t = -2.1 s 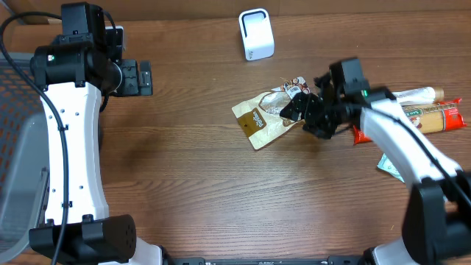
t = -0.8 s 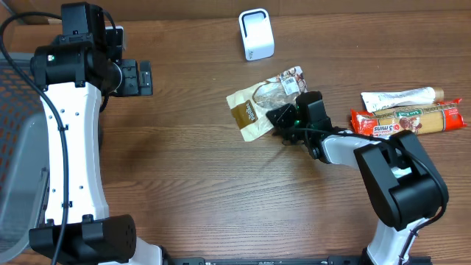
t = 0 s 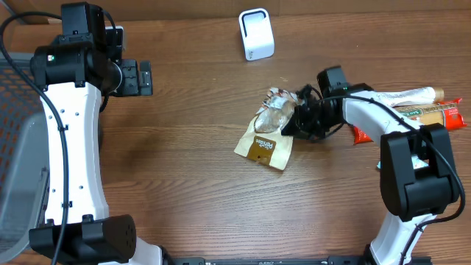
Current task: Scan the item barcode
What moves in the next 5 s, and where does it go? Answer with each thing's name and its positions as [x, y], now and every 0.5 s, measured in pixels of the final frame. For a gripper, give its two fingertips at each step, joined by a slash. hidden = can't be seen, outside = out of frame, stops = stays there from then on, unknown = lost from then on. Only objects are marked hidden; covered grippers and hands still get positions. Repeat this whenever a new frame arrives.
beige and brown snack pouch: [270, 129] [256, 131] [266, 125] [267, 117] [266, 109] [272, 109] [287, 107] [285, 76] [282, 44] [280, 19] [279, 20]
robot's right gripper: [283, 133]/[283, 133] [269, 135]/[269, 135] [280, 126]/[280, 126] [281, 122]/[281, 122] [283, 116]/[283, 116] [284, 110]/[284, 110] [289, 111]/[289, 111] [297, 88]/[297, 88] [294, 70]/[294, 70] [286, 17]/[286, 17] [280, 12]/[280, 12]

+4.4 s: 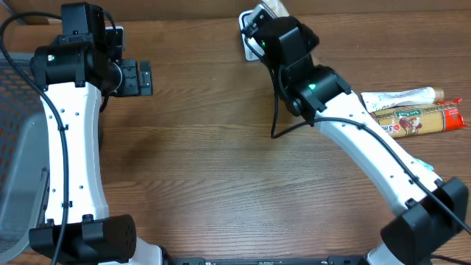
beige and brown snack pouch: [280, 18] [279, 19] [279, 20] [277, 20] [276, 19] [275, 18] [288, 15] [302, 13] [406, 63] [421, 89] [396, 125]
robot's right gripper: [288, 26]/[288, 26] [280, 8]/[280, 8] [280, 19]/[280, 19] [280, 19]/[280, 19] [277, 22]/[277, 22] [276, 20]/[276, 20] [273, 19]/[273, 19] [296, 8]/[296, 8] [415, 56]/[415, 56] [438, 79]/[438, 79] [418, 111]/[428, 124]

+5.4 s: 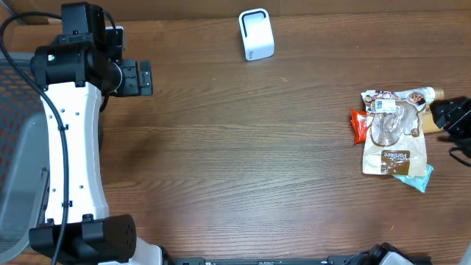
robot's left gripper: [105, 86]/[148, 83] [105, 86]/[148, 83] [105, 86]/[148, 83] [105, 86]/[147, 83] [104, 86]/[147, 83] [105, 86]/[147, 83] [105, 86]/[147, 84] [105, 86]/[147, 84] [102, 102]/[150, 101] [130, 125]/[175, 130] [146, 152]/[186, 159]
robot's right gripper: [431, 104]/[449, 122] [354, 140]/[391, 138] [352, 160]/[390, 162] [363, 104]/[411, 97] [351, 146]/[392, 142] [345, 151]/[385, 146] stops

